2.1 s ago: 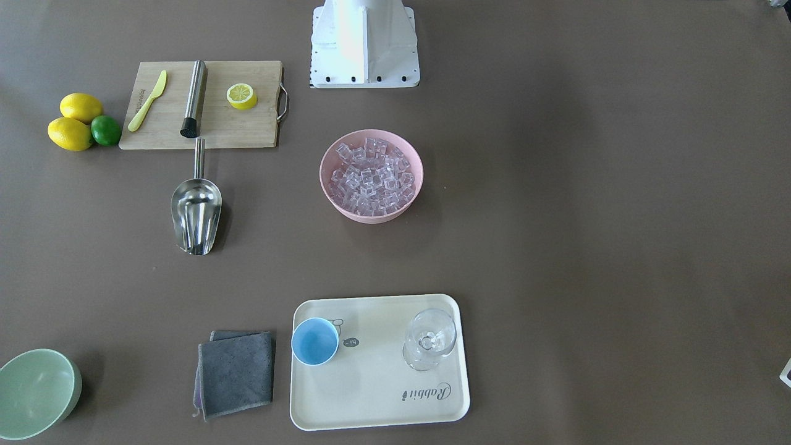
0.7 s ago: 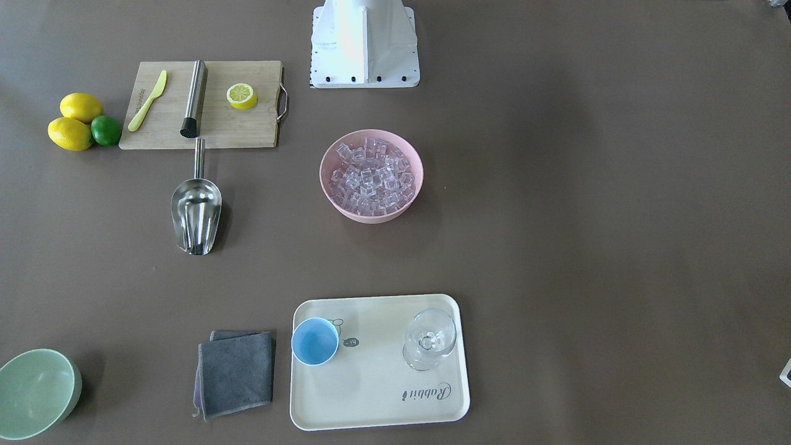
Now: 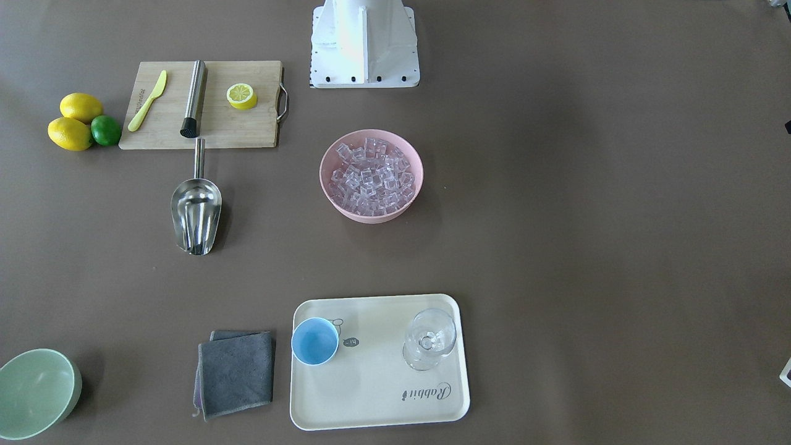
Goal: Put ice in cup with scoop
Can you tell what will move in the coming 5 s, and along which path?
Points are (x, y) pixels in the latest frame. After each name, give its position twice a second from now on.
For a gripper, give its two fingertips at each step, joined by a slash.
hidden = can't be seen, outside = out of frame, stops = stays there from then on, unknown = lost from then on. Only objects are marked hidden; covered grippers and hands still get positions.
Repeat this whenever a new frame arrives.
robot's left gripper: outside/(778, 129) outside/(770, 134) (782, 159)/(735, 145) (712, 179)/(670, 153) (662, 194)/(626, 164) (615, 195)/(585, 162) (575, 190)/(551, 154) (522, 185)/(507, 148) (498, 175)/(487, 139) (482, 171)/(472, 135) (472, 170)/(463, 136)
robot's right gripper: outside (72, 167)/(19, 175) (113, 168)/(64, 170) (183, 162)/(136, 167) (227, 151)/(183, 158) (242, 144)/(199, 150) (230, 143)/(188, 149) (220, 147)/(180, 149) (223, 153)/(186, 155) stops

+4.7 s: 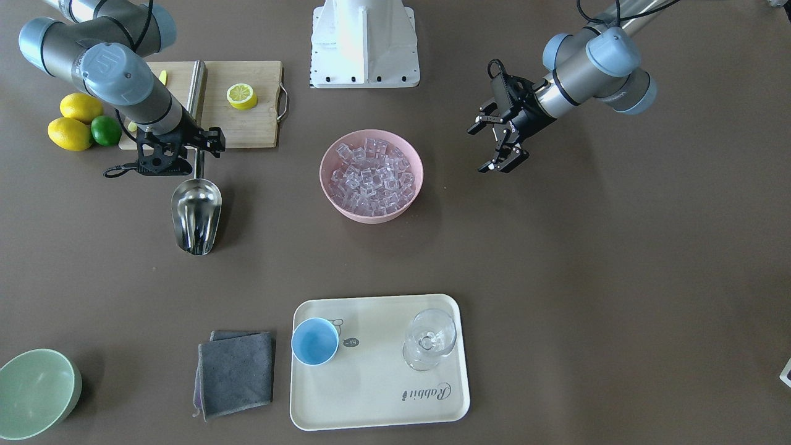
metal scoop: (196, 208) (197, 203) (197, 198) (196, 194) (175, 194) (154, 194) (178, 175) (209, 152) (289, 109) (302, 107) (310, 111)
robot's left gripper: (478, 171)/(468, 137) (470, 169)/(461, 136) (462, 169)/(452, 136) (451, 166)/(442, 134) (447, 166)/(438, 134) (447, 176)/(436, 145) (441, 183)/(430, 151) stops
robot's right gripper: (218, 154)/(188, 155) (215, 156)/(191, 156) (210, 156)/(200, 156) (211, 146)/(202, 146) (178, 150)/(167, 153) (132, 152)/(121, 157) (142, 125)/(131, 132) (185, 77)/(175, 84) (238, 45)/(228, 52) (253, 44)/(244, 50) (260, 50)/(252, 56)

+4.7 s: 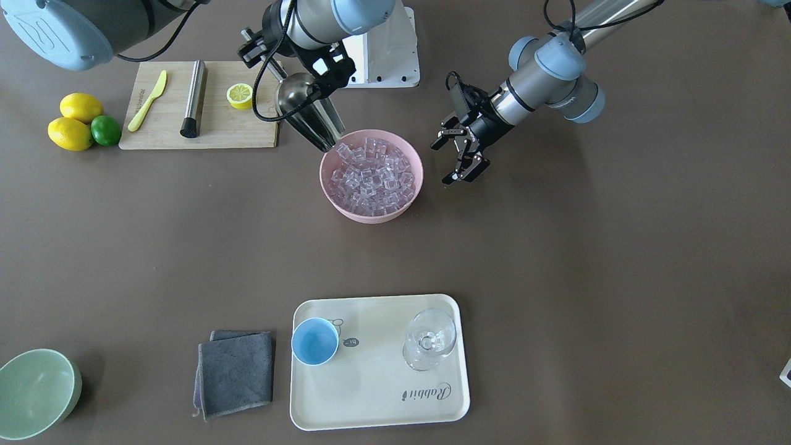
metal scoop: (307, 106) (313, 114) (319, 122) (322, 130) (326, 138) (334, 148) (339, 152) (343, 153) (339, 157) (343, 154) (347, 152)
robot's right gripper: (256, 45)/(247, 52) (262, 53)/(254, 60) (275, 63)/(267, 70) (275, 71)/(268, 78) (279, 83)/(272, 90) (287, 97)/(280, 104) (296, 104)/(290, 111) (294, 114)/(288, 122) (284, 123)/(279, 130) (285, 121)/(280, 129) (288, 128)/(284, 136)

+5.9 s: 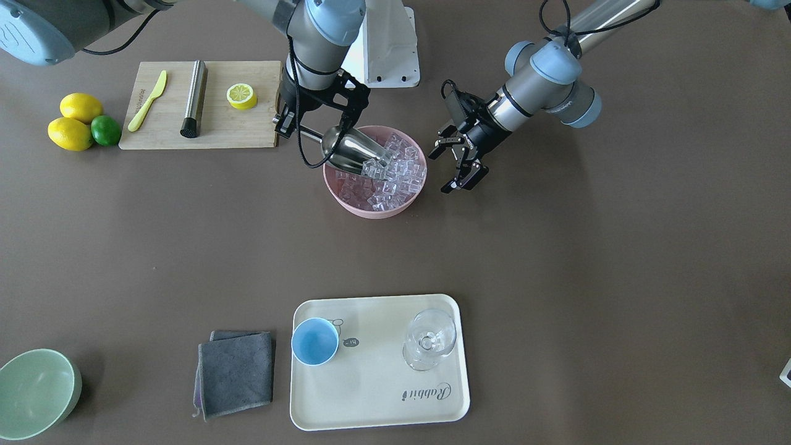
metal scoop: (350, 148) (348, 136) (345, 128) (330, 144) (315, 159) (265, 197) (256, 203) (254, 210) (265, 216) (281, 246) (298, 272)
robot's left gripper: (440, 192)/(428, 162) (440, 192)/(428, 162) (440, 192)/(428, 162) (441, 192)/(428, 161) (448, 195)/(435, 164) (479, 199)/(462, 168) (524, 198)/(503, 165) (585, 203)/(554, 172) (666, 199)/(626, 173) (747, 187)/(697, 169) outside/(742, 155)
robot's right gripper: (285, 127)/(281, 135) (285, 123)/(282, 131) (286, 117)/(283, 125) (280, 120)/(275, 128) (262, 137)/(252, 142) (257, 152)/(245, 155) (258, 156)/(247, 157) (261, 152)/(251, 154) (275, 152)/(263, 154) (294, 176)/(282, 176) (315, 196)/(303, 195)

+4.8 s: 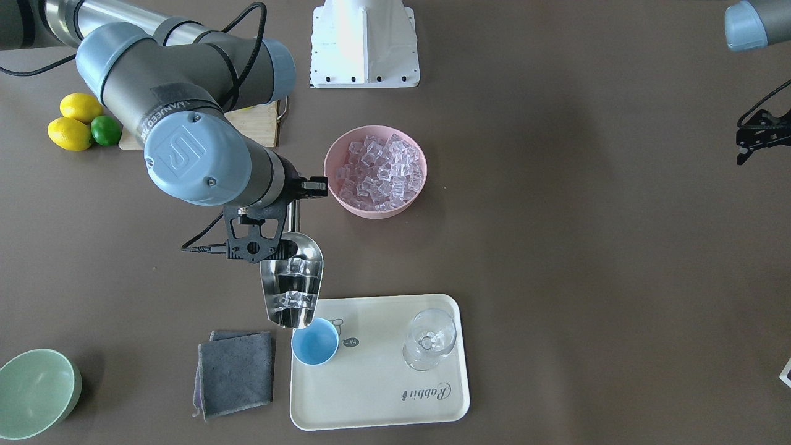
metal scoop: (292, 271) (308, 274) (308, 277) (310, 275) (313, 273) (266, 245) (222, 218) (197, 200) (188, 201) (184, 206) (181, 211)
robot's left gripper: (785, 173)/(732, 161) outside/(758, 146) outside/(778, 138) outside/(785, 134) outside stops
robot's right gripper: (307, 193)/(295, 193) (327, 195)/(315, 194) (327, 196)/(315, 195) (330, 194)/(318, 193) (330, 191)/(318, 190) (292, 170)/(280, 170) (232, 143)/(221, 144) (207, 135)/(196, 135) (196, 144)/(186, 144) (194, 153)/(184, 153) (194, 159)/(184, 159)

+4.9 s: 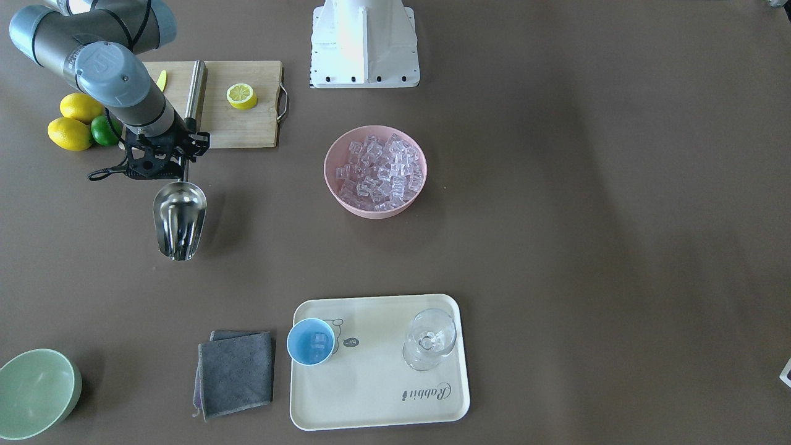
robot's right gripper: (194, 158)/(184, 158) (195, 162)/(184, 162) (203, 172)/(193, 172) (215, 171)/(184, 172) (220, 169)/(178, 170) (221, 161)/(178, 163) (208, 159)/(163, 162) (147, 163)/(99, 167) (38, 164)/outside outside outside

